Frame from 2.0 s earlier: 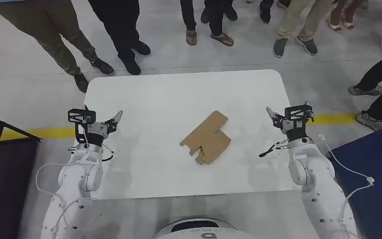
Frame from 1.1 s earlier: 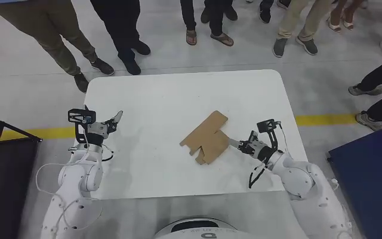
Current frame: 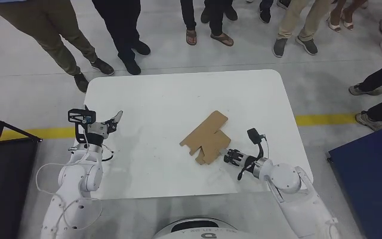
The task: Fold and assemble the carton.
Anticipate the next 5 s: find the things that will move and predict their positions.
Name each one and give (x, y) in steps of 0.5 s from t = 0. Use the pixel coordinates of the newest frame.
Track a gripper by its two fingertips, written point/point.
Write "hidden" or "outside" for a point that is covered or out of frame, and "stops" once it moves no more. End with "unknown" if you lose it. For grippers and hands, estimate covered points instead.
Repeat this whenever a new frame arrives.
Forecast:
brown cardboard carton: (207, 137) (207, 137) (205, 133) (219, 114) (232, 95) (231, 93) (225, 95) (242, 78) (230, 79) (232, 78) (232, 84)
robot's right gripper: (219, 148)/(226, 154) (214, 146)/(221, 152) (214, 142)/(214, 142) (216, 141)/(216, 141) (244, 120)/(243, 120) (243, 120)/(243, 120) (238, 121)/(237, 121) (251, 103)/(250, 103) (240, 104)/(239, 104) (246, 102)/(246, 103) (245, 108)/(245, 109)

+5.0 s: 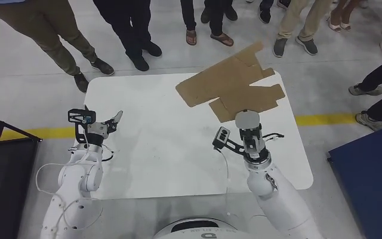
brown cardboard carton: (232, 84) (216, 93) (208, 95) (203, 97) (201, 98) (193, 98) (184, 99) (182, 103) (181, 107) (176, 106) (175, 107)
robot's left gripper: (84, 107)/(123, 112) (125, 103)/(153, 123) (140, 108)/(157, 127) (166, 108)/(164, 119) (172, 112)/(172, 112) (170, 112)/(170, 112) (165, 111)/(165, 111) (165, 118)/(165, 119) (165, 121)/(165, 121) (161, 121)/(161, 121) (161, 121)/(161, 121)
robot's right gripper: (245, 108)/(245, 109) (229, 113)/(229, 113) (221, 118)/(221, 118) (214, 118)/(214, 118) (215, 118)/(215, 118) (218, 112)/(217, 118) (245, 100)/(222, 123) (248, 97)/(210, 120) (247, 95)/(202, 121) (217, 109)/(201, 118) (190, 126)/(211, 113)

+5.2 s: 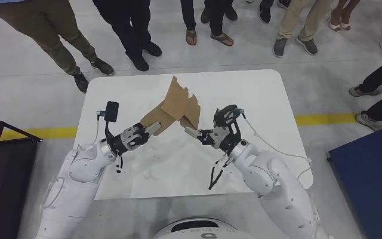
brown cardboard carton: (175, 108) (173, 110) (172, 110) (176, 107) (176, 108) (173, 111) (181, 113) (190, 115) (193, 119) (189, 125) (190, 123)
robot's left gripper: (162, 122)/(162, 122) (164, 123)/(164, 123) (163, 122)/(163, 122) (164, 121)/(164, 121) (164, 121)/(164, 122) (164, 122)/(165, 122) (168, 126)/(169, 128) (120, 108)/(130, 121) (140, 94)/(161, 110) (155, 100)/(177, 118) (140, 96)/(160, 107)
robot's right gripper: (184, 131)/(212, 112) (185, 120)/(208, 105) (188, 115)/(212, 101) (183, 125)/(205, 108) (182, 114)/(199, 103) (183, 111)/(193, 105) (202, 100)/(202, 100) (209, 103)/(209, 102) (201, 104)/(201, 104) (198, 110)/(199, 110) (195, 108)/(196, 108)

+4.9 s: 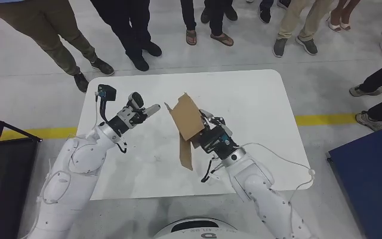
brown cardboard carton: (187, 124) (201, 120) (214, 115) (203, 124) (207, 126) (206, 125) (209, 126) stops
robot's left gripper: (140, 96)/(160, 107) (140, 96)/(160, 107) (142, 92)/(161, 106) (150, 86)/(175, 107) (168, 86)/(194, 111) (135, 82)/(163, 98) (155, 99)/(176, 115) (169, 97)/(190, 116) (157, 93)/(179, 109) (161, 99)/(182, 116) (170, 96)/(191, 115)
robot's right gripper: (198, 110)/(198, 110) (203, 102)/(203, 101) (219, 101)/(219, 100) (210, 109)/(210, 109) (212, 111)/(212, 111) (211, 110)/(211, 110) (213, 111)/(213, 111) (212, 114)/(212, 114) (214, 114)/(214, 113) (212, 113)/(212, 113) (210, 114)/(210, 113)

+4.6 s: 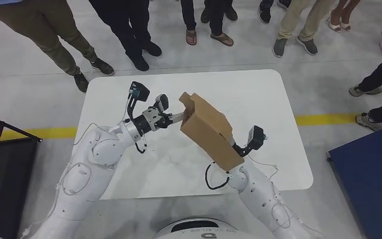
brown cardboard carton: (209, 128) (210, 128) (211, 128) (207, 128) (211, 131) (210, 129) (209, 128) (209, 127) (203, 131) (199, 137) (199, 143)
robot's left gripper: (166, 98)/(187, 116) (168, 94)/(190, 112) (140, 77)/(165, 95) (151, 77)/(176, 97) (175, 78)/(198, 101) (177, 86)/(199, 109) (172, 78)/(193, 100) (167, 88)/(146, 75) (169, 94)/(146, 70) (170, 123)/(155, 81) (172, 121)/(156, 79)
robot's right gripper: (211, 113)/(211, 113) (210, 114)/(211, 113) (212, 112)/(213, 112) (209, 114)/(209, 114) (213, 116)/(213, 115) (212, 113)/(212, 113) (212, 112)/(212, 112) (212, 111)/(212, 111) (211, 111)/(211, 110) (203, 131)/(203, 130) (202, 130)/(202, 130)

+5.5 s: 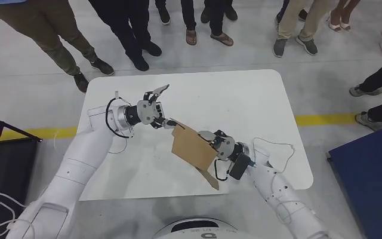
brown cardboard carton: (194, 150) (195, 149) (194, 151) (196, 152) (198, 150) (200, 147) (199, 143) (197, 141) stops
robot's left gripper: (179, 127)/(168, 84) (182, 132)/(174, 89) (177, 130)/(166, 86) (183, 136)/(177, 92) (188, 130)/(187, 113) (185, 129)/(185, 127) (178, 145)/(180, 117) (175, 146)/(178, 123) (170, 154)/(177, 120) (178, 154)/(185, 131) (178, 157)/(186, 128)
robot's right gripper: (198, 136)/(198, 136) (199, 136)/(199, 136) (199, 136)/(199, 136) (198, 138)/(198, 138) (199, 137)/(200, 136) (201, 133)/(201, 132) (201, 128)/(201, 128) (199, 125)/(200, 125) stops

